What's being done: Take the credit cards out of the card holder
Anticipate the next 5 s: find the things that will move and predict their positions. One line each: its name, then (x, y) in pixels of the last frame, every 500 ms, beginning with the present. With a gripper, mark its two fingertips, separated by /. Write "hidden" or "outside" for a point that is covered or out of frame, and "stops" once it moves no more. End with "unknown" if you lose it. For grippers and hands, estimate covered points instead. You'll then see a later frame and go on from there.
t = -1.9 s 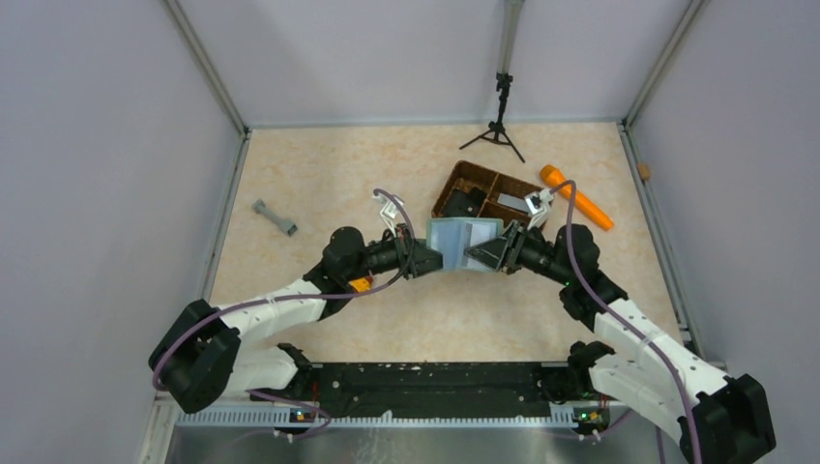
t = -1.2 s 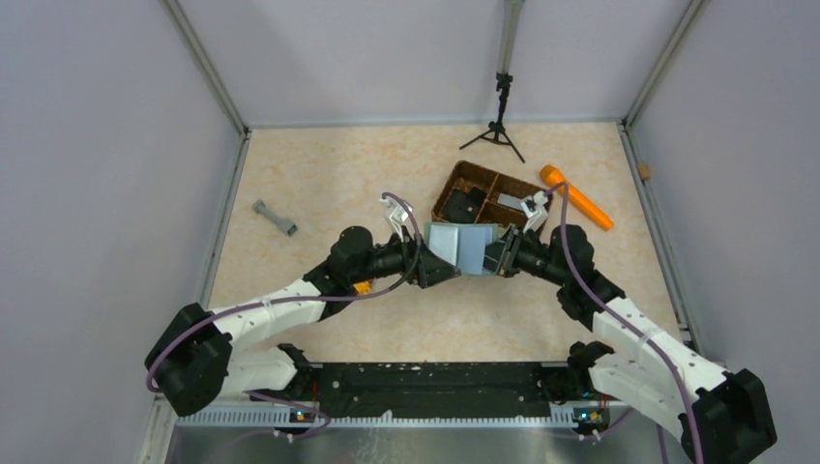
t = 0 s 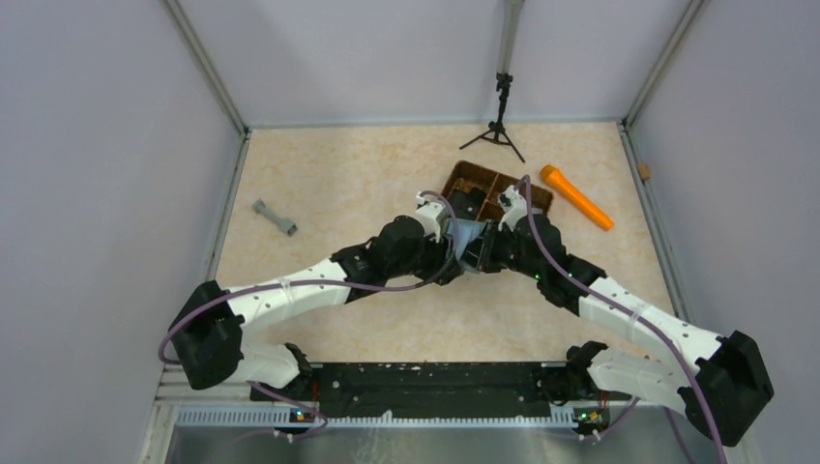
green card holder with blue sleeves: (465, 245) (454, 246) (449, 249) (445, 246) (450, 251) (453, 252) (453, 252) (454, 251) (454, 254) stops
robot's left gripper: (448, 262)/(461, 268) (429, 255)/(443, 260) (423, 254)/(425, 255) (421, 254)/(421, 254) (426, 258)/(426, 258) (426, 258)/(426, 258) (428, 259)/(428, 259) (429, 258)/(429, 258) (430, 259)/(430, 259) (435, 260)/(435, 260) (450, 264)/(450, 264)
robot's right gripper: (457, 253)/(458, 253) (457, 257)/(458, 257) (453, 262)/(454, 262) (456, 266)/(466, 264) (460, 258)/(462, 258) (470, 259)/(472, 259) (468, 260)/(475, 260) (478, 260)/(482, 260) (480, 262)/(480, 262) stops

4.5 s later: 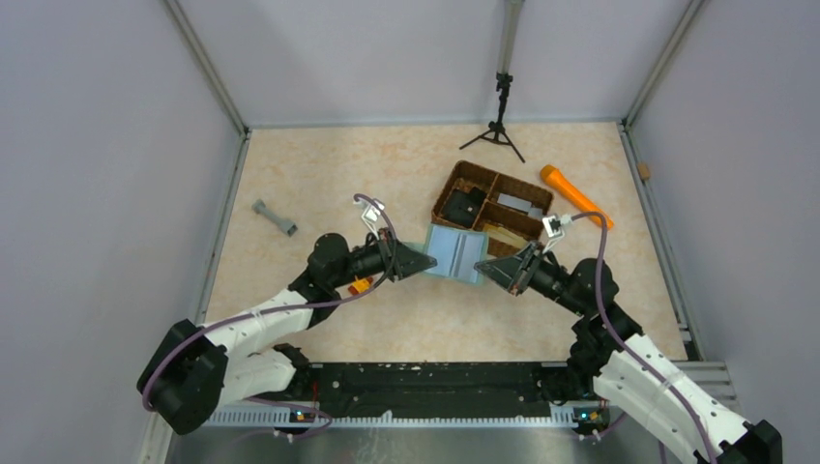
green card holder with blue sleeves: (455, 255) (459, 257) (462, 259) (463, 260) (461, 258) (461, 255) (463, 252) (470, 252) stops
robot's left gripper: (436, 260)/(436, 260) (451, 264)/(451, 264) (457, 268)/(459, 268) (455, 266)/(461, 270) (457, 269)/(457, 269) (446, 260)/(446, 260) (443, 259)/(443, 259) (448, 259)/(448, 259) (448, 259)/(448, 259) (450, 257)/(449, 258) (442, 255)/(442, 255)
robot's right gripper: (477, 263)/(477, 263) (474, 263)/(474, 263) (474, 264)/(474, 264) (475, 266)/(475, 266) (474, 266)/(474, 266) (488, 261)/(491, 261) (487, 252)/(502, 250) (465, 261)/(470, 259) stops

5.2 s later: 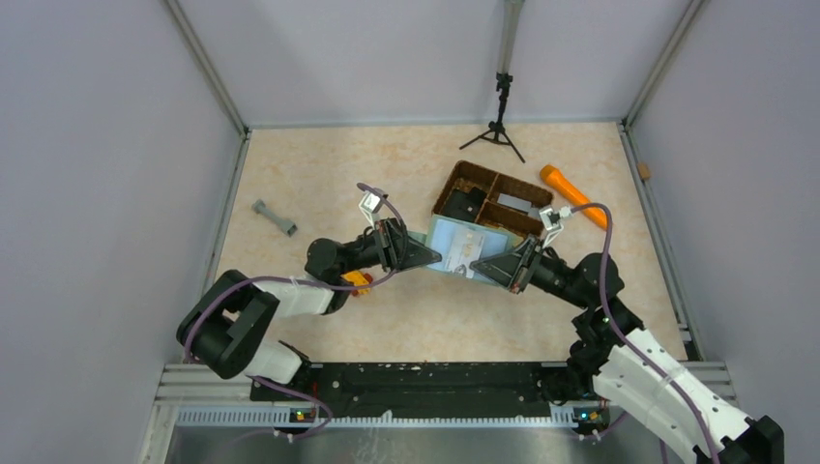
green card holder with blue sleeves: (468, 250) (444, 238) (417, 240) (405, 251) (398, 263) (396, 264) (399, 265) (406, 270) (413, 273) stops
silver credit card: (466, 253) (483, 241) (502, 209) hidden hidden hidden hidden (516, 204) hidden hidden hidden
brown wicker basket: (492, 211) (492, 211) (492, 211) (492, 211) (492, 211) (492, 211) (492, 211) (492, 211) (494, 211) (505, 212) (547, 226)
robot's left gripper: (440, 254)/(440, 254) (424, 242)/(424, 242) (405, 249)/(405, 249) (392, 250)/(392, 250) (385, 258)/(385, 258) (382, 257)/(382, 257) (383, 259)/(383, 259) (394, 262)/(398, 264) (406, 269)/(425, 277) (419, 277)/(436, 284) (418, 275)/(434, 280)
robot's right gripper: (472, 262)/(472, 262) (489, 252)/(489, 252) (504, 224)/(504, 224) (517, 202)/(517, 202) (522, 199)/(522, 199) (531, 198)/(535, 193) (519, 179)/(539, 164) (497, 179)/(525, 183) (477, 203)/(496, 213) (493, 210)/(493, 211) (544, 227)/(545, 228)

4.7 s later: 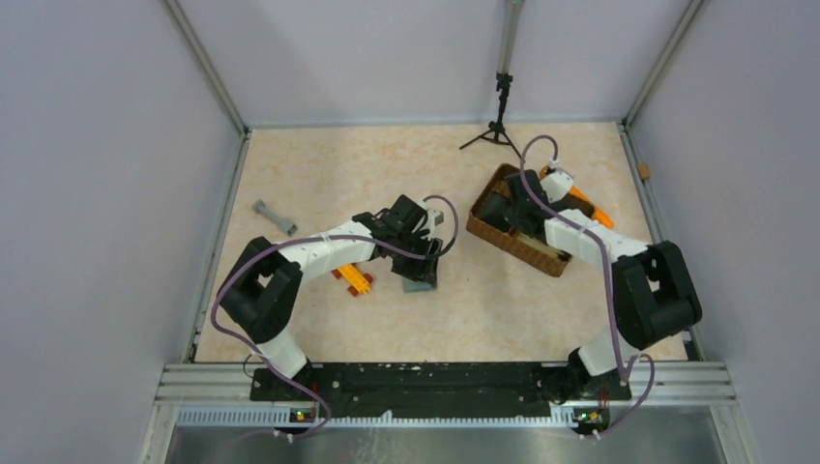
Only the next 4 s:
green card holder with blue sleeves: (419, 273) (413, 269) (406, 266) (406, 265) (410, 256) (405, 247) (400, 246) stops
brown wicker basket: (529, 219) (562, 232) (562, 232) (562, 231) (568, 223) (576, 223) stops
orange toy microphone: (575, 196) (575, 196) (575, 196) (575, 196) (580, 193) (604, 181) (641, 177) (649, 178) (648, 178)
robot's left gripper: (419, 278)/(435, 284) (417, 273)/(430, 275) (408, 263)/(426, 266) (396, 260)/(399, 261) (398, 256)/(408, 257) (380, 249)/(401, 251) (311, 225)/(347, 218) (281, 236)/(315, 226) (273, 229)/(308, 220)
robot's right gripper: (519, 217)/(519, 217) (537, 204)/(557, 216) (516, 211)/(540, 214) (486, 237)/(502, 234) (503, 243)/(520, 244) (512, 209)/(531, 211) (516, 226)/(537, 225) (529, 221)/(557, 220) (542, 223)/(573, 223)

